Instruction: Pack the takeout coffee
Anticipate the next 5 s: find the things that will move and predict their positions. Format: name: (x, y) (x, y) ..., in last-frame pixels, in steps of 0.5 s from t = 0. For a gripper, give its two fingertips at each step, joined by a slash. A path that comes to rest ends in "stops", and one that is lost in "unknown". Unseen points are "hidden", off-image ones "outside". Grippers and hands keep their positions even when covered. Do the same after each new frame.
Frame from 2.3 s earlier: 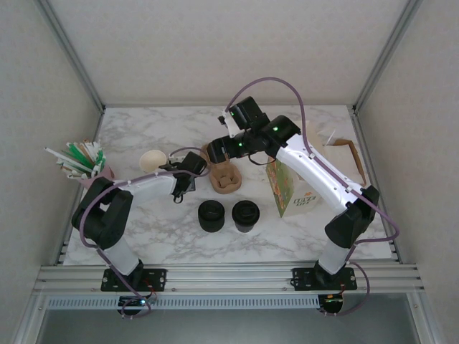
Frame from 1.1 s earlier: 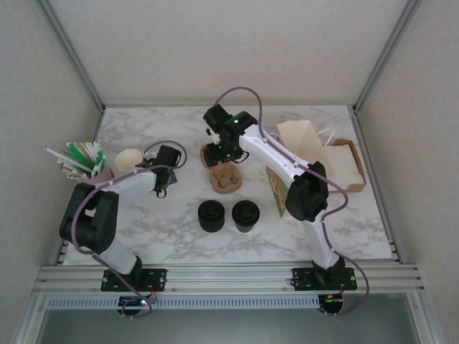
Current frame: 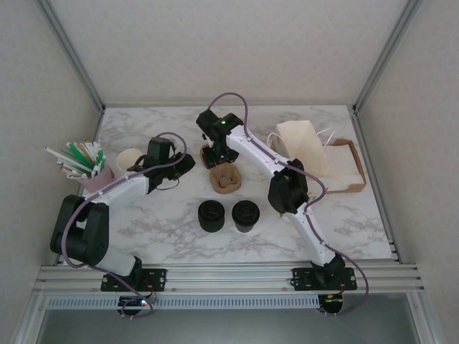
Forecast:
robot's left gripper: (189, 164)/(193, 162) (193, 168)/(194, 166) (195, 169)/(196, 167) (198, 171)/(200, 167) (199, 170)/(200, 166) (199, 169)/(201, 164) (201, 171)/(203, 165) stops

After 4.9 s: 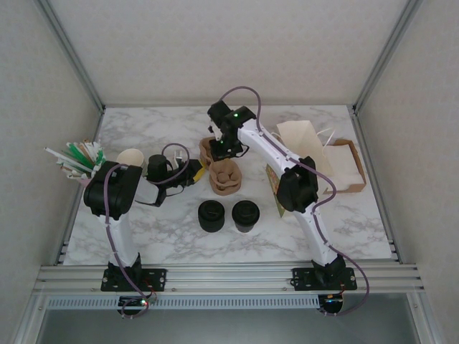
brown pulp cup carrier: (220, 163) (222, 154) (224, 144) (237, 138) (270, 135) (302, 132) (306, 134) (307, 139) (309, 143) stops
robot's left gripper: (204, 171)/(205, 166) (203, 168)/(205, 162) (199, 162)/(204, 151) (198, 154)/(208, 142) (215, 143)/(230, 134) (251, 142)/(264, 138) (268, 145)/(272, 144) (269, 144)/(270, 144) stops
robot's right gripper: (218, 159)/(222, 158) (218, 149)/(222, 148) (216, 141)/(220, 140) (237, 136)/(241, 135) (285, 132)/(291, 131) (307, 127)/(313, 126) (302, 128)/(308, 128) (305, 133)/(310, 133) (305, 142)/(310, 141) (299, 144)/(304, 144) (303, 142)/(308, 142)

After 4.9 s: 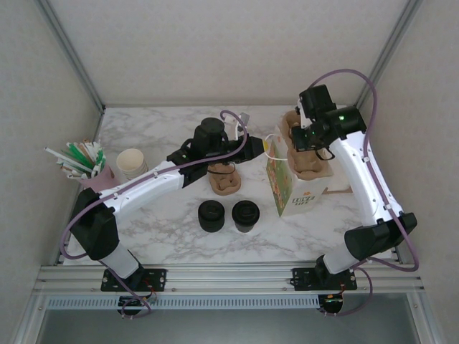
brown pulp cup carrier: (306, 145) (311, 144) (314, 143) (312, 143) (305, 147) (304, 151) (301, 156) (300, 161) (298, 165) (297, 168) (295, 171)
robot's left gripper: (267, 146)/(267, 146) (264, 147)/(265, 147) (262, 146)/(262, 146) (258, 144)/(258, 144) (258, 144)/(258, 144) (258, 144)/(258, 144) (258, 145)/(258, 145) (257, 147)/(257, 147) (256, 146)/(257, 146) (254, 145)/(254, 145) (252, 145)/(252, 145)
robot's right gripper: (300, 143)/(305, 142) (306, 141)/(311, 141) (310, 140)/(315, 140) (311, 140)/(316, 140) (299, 145)/(304, 145) (299, 150)/(304, 150) (298, 155)/(302, 155) (296, 160)/(301, 160) (294, 166)/(299, 166) (293, 170)/(297, 170) (289, 177)/(293, 177)

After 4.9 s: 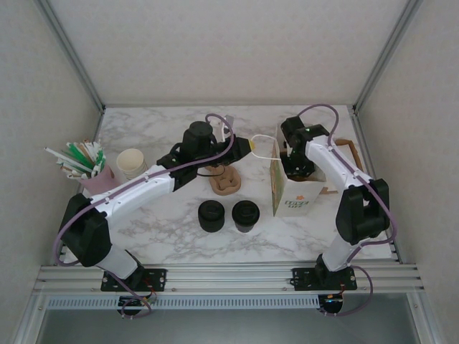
brown pulp cup carrier: (296, 171) (291, 172) (288, 173) stops
robot's left gripper: (253, 146)/(253, 146) (249, 143)/(249, 143) (246, 143)/(247, 143) (246, 142)/(246, 142) (245, 141)/(245, 141) (240, 142)/(247, 137) (231, 141)/(245, 132) (208, 142)/(222, 133) (198, 170)/(213, 163) (196, 180)/(212, 172) (194, 183)/(211, 175)
robot's right gripper: (290, 176)/(294, 175) (284, 178)/(288, 178) (280, 179)/(284, 179) (278, 179)/(286, 177) (278, 167)/(290, 166) (278, 152)/(296, 150) (279, 142)/(303, 141) (284, 152)/(312, 150) (283, 185)/(307, 181) (262, 209)/(284, 195) (238, 216)/(263, 201)

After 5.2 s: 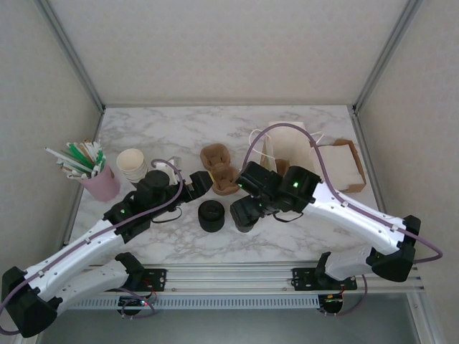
black lidded coffee cup: (245, 216) (245, 216) (245, 216) (245, 216) (245, 216) (246, 218) (245, 217) (247, 211) (261, 189) (276, 160) (292, 152)
robot's left gripper: (194, 185)/(211, 176) (193, 187)/(210, 179) (193, 187)/(210, 179) (193, 187)/(210, 178) (193, 187)/(210, 178) (193, 187)/(210, 178) (193, 182)/(210, 174) (196, 164)/(214, 156) (222, 135)/(239, 129) (246, 137)/(256, 134) (256, 134)/(258, 133)
robot's right gripper: (240, 213)/(267, 201) (235, 216)/(261, 205) (233, 213)/(256, 204) (235, 215)/(257, 206) (236, 216)/(256, 207) (238, 216)/(256, 208) (236, 218)/(255, 208) (241, 211)/(261, 202) (261, 192)/(283, 183) (277, 165)/(299, 158) (296, 150)/(321, 148)

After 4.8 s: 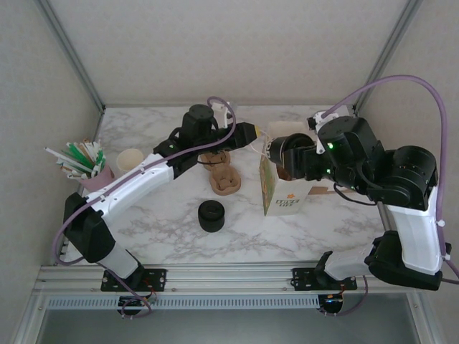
black lidded coffee cup: (290, 150) (293, 155) (295, 160) (291, 163) (287, 167) (288, 169) (289, 170) (289, 171) (290, 174) stops
robot's left gripper: (254, 134)/(259, 132) (257, 135)/(257, 135) (254, 144)/(254, 144) (248, 149)/(248, 149) (247, 151)/(247, 151) stops
robot's right gripper: (290, 155)/(313, 150) (294, 151)/(318, 149) (287, 159)/(309, 157) (284, 160)/(305, 158) (279, 164)/(300, 161) (281, 168)/(301, 165) (280, 172)/(300, 168) (281, 176)/(301, 173) (281, 181)/(300, 178) (281, 183)/(300, 179) (278, 184)/(297, 181)

